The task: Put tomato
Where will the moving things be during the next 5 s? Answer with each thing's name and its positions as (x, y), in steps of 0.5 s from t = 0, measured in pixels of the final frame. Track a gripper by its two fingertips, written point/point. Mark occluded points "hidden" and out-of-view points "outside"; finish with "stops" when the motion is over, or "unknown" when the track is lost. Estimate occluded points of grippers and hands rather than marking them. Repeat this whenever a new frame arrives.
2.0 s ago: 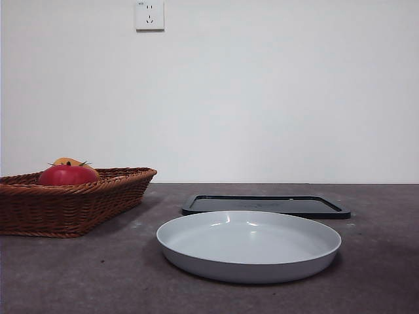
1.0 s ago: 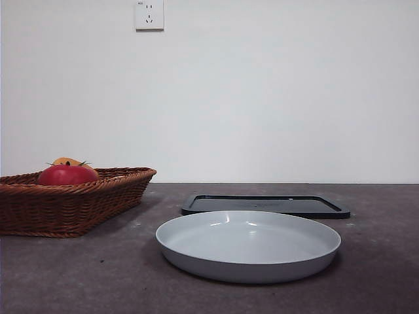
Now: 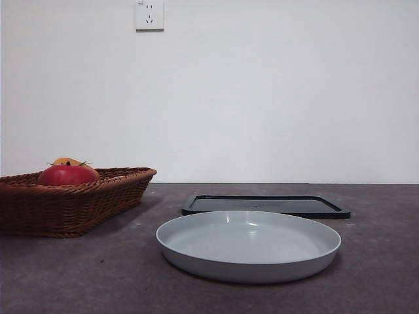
red tomato: (68, 190) (68, 190) (68, 190) (68, 190) (68, 190) (68, 190) (68, 190) (66, 190) (63, 190) (62, 188) (101, 106)
left gripper: outside outside outside (0, 31)/(18, 9) (12, 79)/(54, 58) (32, 134)/(80, 120) (43, 165)/(89, 157) (43, 178)/(91, 174) (42, 185)/(91, 181) (42, 185)/(90, 179) (78, 106)/(124, 94)

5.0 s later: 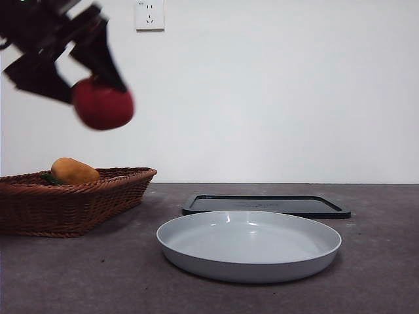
red tomato: (103, 103) (188, 105) (229, 188) (243, 211) (244, 215) (244, 213) (245, 214) (245, 214) (245, 214) (245, 214) (245, 189)
left gripper: (80, 103)/(126, 90) (165, 106)/(212, 87) (208, 182)/(257, 179) (221, 205)/(271, 206) (211, 182)/(265, 179) (148, 96)/(199, 71) (35, 48)/(83, 0) outside outside outside outside
right gripper: outside outside outside outside outside outside outside (355, 12)/(388, 49) (261, 79)/(304, 114) (217, 170)/(268, 182) (215, 179)/(267, 183)

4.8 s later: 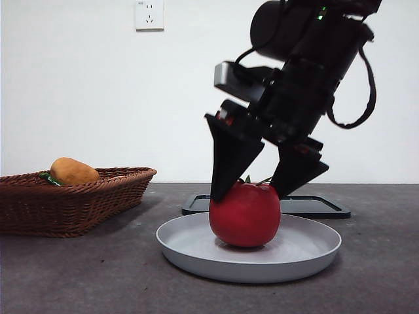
red tomato: (245, 214) (246, 158) (247, 106) (255, 163) (262, 186) stops
right gripper: (213, 200)/(268, 203) (217, 154)/(267, 157) (222, 112)/(266, 115) (235, 168)/(271, 165) (241, 195)/(277, 190) (242, 178)/(283, 176) (264, 74)/(310, 82) (354, 2)/(388, 24) outside outside outside

